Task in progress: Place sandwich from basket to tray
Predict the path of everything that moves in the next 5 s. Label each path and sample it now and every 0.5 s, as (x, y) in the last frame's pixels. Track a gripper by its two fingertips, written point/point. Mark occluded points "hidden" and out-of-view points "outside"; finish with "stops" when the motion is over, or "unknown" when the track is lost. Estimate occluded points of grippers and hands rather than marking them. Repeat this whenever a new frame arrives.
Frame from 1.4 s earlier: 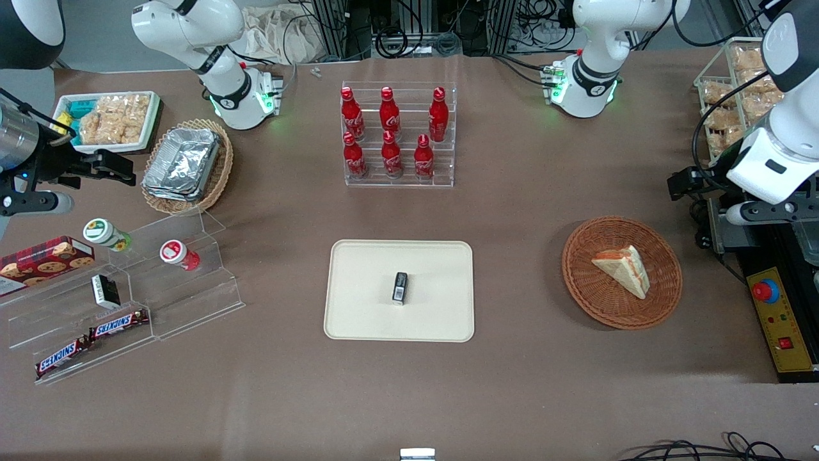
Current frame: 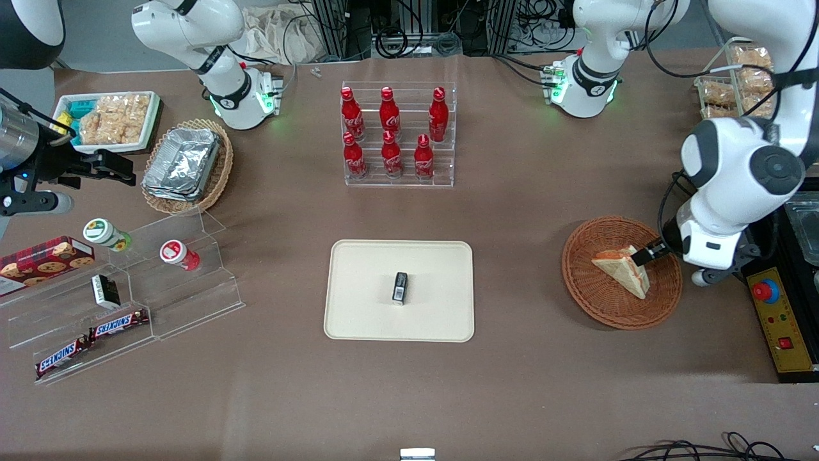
triangular sandwich: (624, 269) (624, 269) (624, 269) (627, 269) (631, 270) (633, 263) (588, 254) (502, 274) (458, 292) (454, 300) (456, 301)
gripper: (641, 266)/(672, 248) (630, 275)/(656, 254) (625, 273)/(647, 250) (622, 272)/(640, 252) (629, 273)/(637, 264) (641, 263)/(647, 258) (583, 246)/(592, 243) (486, 254)/(495, 253) (449, 279)/(456, 279) (455, 296)/(462, 296) (449, 298)/(481, 297)

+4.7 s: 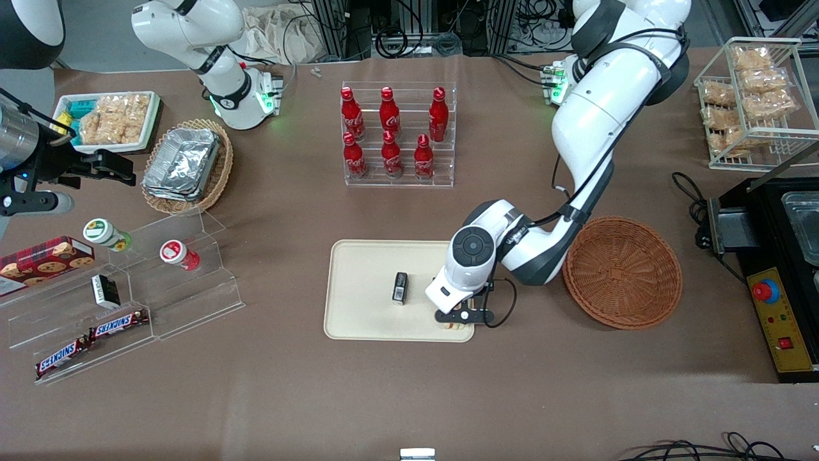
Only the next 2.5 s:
gripper: (451, 298)/(469, 298) (460, 296)/(498, 291) (522, 275)/(564, 264) (607, 236)/(654, 228) (648, 228)/(698, 222) (667, 215)/(716, 213)

